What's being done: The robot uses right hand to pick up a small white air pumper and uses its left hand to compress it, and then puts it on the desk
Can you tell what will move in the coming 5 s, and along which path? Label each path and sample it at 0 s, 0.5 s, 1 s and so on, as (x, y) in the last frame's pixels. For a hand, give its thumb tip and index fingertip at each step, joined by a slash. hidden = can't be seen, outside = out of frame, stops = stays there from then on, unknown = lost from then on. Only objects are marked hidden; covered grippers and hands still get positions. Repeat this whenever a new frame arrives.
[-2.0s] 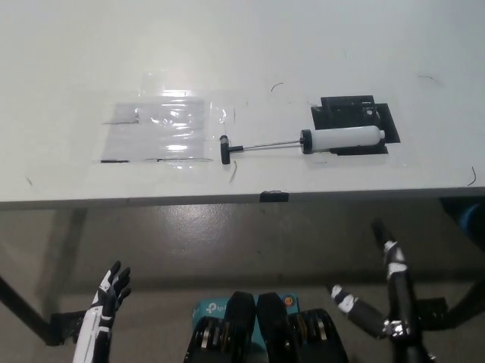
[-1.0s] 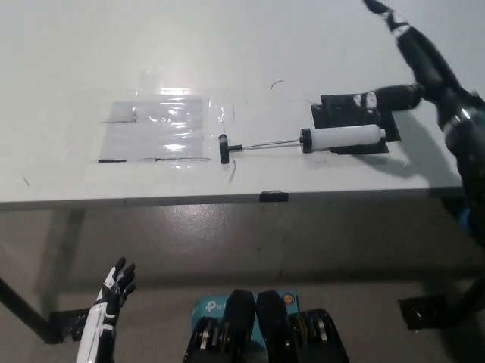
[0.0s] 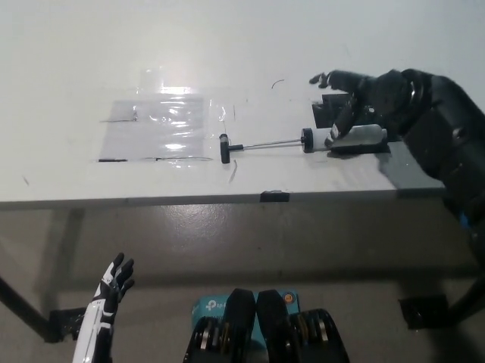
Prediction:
small white air pump with black T-handle: (312, 141) (312, 141) (312, 141) (315, 106) (310, 104) (303, 105) (289, 103) (257, 143) (246, 183) (250, 188) (255, 184)
left robot hand: (113, 291)/(121, 254) (110, 295)/(119, 258) (108, 296)/(118, 259) (106, 293)/(116, 255) (104, 287)/(114, 248) (102, 281)/(113, 239) (66, 236)/(80, 179) (24, 165)/(46, 106) (24, 135)/(54, 81) (46, 163)/(87, 98) (69, 188)/(117, 113)
right robot hand: (327, 144)/(310, 82) (331, 166)/(323, 107) (333, 161)/(320, 109) (330, 133)/(324, 95) (328, 128)/(323, 94) (327, 133)/(316, 96) (320, 133)/(302, 92) (304, 170)/(274, 125) (300, 208)/(262, 163) (304, 213)/(266, 167) (307, 210)/(269, 163)

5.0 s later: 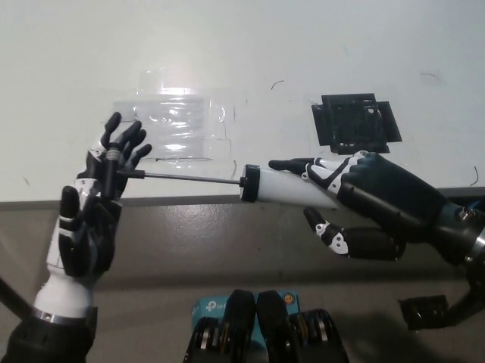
small white air pump with black T-handle: (255, 184) (255, 191) (232, 202) (224, 202) (230, 198) (320, 163) (350, 124) (356, 129) (328, 144) (324, 156) (328, 152)
left robot hand: (69, 188)/(117, 113) (84, 188)/(134, 116) (104, 188)/(147, 117) (117, 175)/(153, 119) (117, 175)/(151, 121) (20, 213)/(19, 129) (34, 233)/(69, 199) (76, 259)/(112, 224) (80, 257)/(117, 218) (85, 254)/(121, 215) (91, 242)/(125, 205)
right robot hand: (307, 210)/(269, 163) (301, 216)/(264, 170) (254, 223)/(214, 179) (238, 221)/(198, 180) (245, 219)/(204, 178) (333, 183)/(302, 141) (365, 150)/(345, 105) (358, 146)/(346, 106) (335, 146)/(331, 96) (333, 155)/(337, 72) (320, 232)/(353, 132)

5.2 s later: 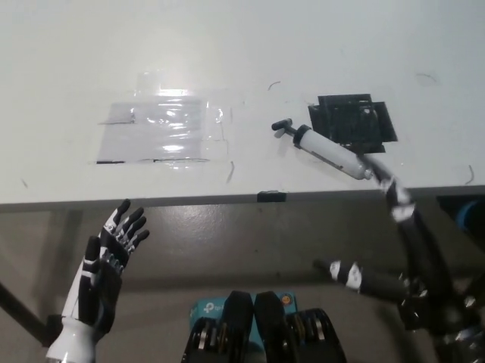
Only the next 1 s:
left robot hand: (94, 237)/(127, 200) (100, 253)/(126, 223) (89, 264)/(112, 229)
right robot hand: (314, 263)/(359, 156) (303, 287)/(348, 213) (307, 286)/(352, 213)

